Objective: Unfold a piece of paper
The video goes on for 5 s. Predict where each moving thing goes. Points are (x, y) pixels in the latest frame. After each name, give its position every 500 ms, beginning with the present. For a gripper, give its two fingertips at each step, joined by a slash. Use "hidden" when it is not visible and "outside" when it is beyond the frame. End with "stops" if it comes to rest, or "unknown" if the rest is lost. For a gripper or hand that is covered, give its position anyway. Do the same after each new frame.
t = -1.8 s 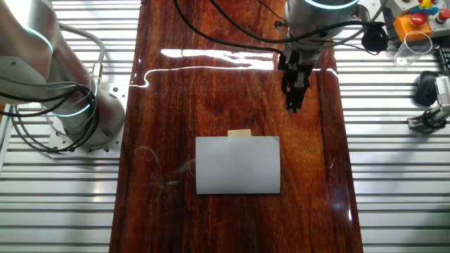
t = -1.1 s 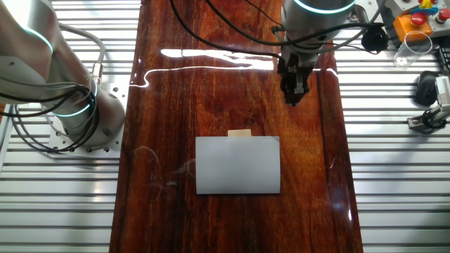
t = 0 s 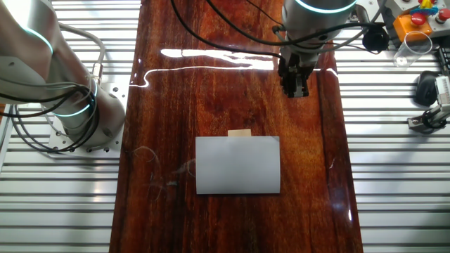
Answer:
gripper: (287, 92)/(287, 92) (287, 92)/(287, 92) (286, 92)/(286, 92) (286, 92)/(286, 92) (292, 100)/(292, 100) (291, 101)/(291, 101) (292, 101)/(292, 101) (292, 101)/(292, 101) (289, 110)/(289, 110) (283, 118)/(283, 118) (283, 118)/(283, 118)

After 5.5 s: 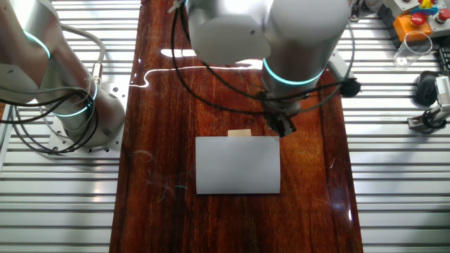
white paper sheet: (238, 165) (238, 165) (238, 166) (238, 167) (238, 168) (238, 171) (239, 179) (240, 187) (240, 185) (240, 182) (239, 197)
gripper: (271, 127)/(271, 127) (269, 134)/(269, 134) (266, 144)/(266, 144) (259, 155)/(259, 155) (260, 155)/(260, 155) (259, 161)/(259, 161) (252, 187)/(252, 187) (250, 192)/(250, 192) (251, 192)/(251, 192) (250, 201)/(250, 201) (247, 210)/(247, 210)

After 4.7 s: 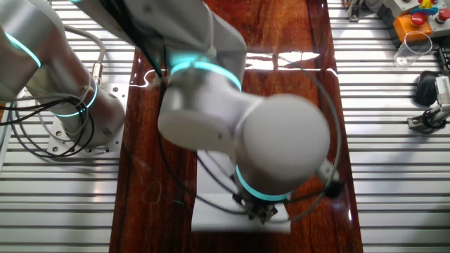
white paper sheet: (240, 186) (239, 197) stops
gripper: (249, 202)/(249, 202) (247, 210)/(247, 210) (247, 210)/(247, 210) (247, 210)/(247, 210) (248, 209)/(248, 209) (247, 209)/(247, 209) (247, 209)/(247, 209) (250, 216)/(250, 216) (249, 215)/(249, 215) (257, 214)/(257, 214) (280, 200)/(280, 200)

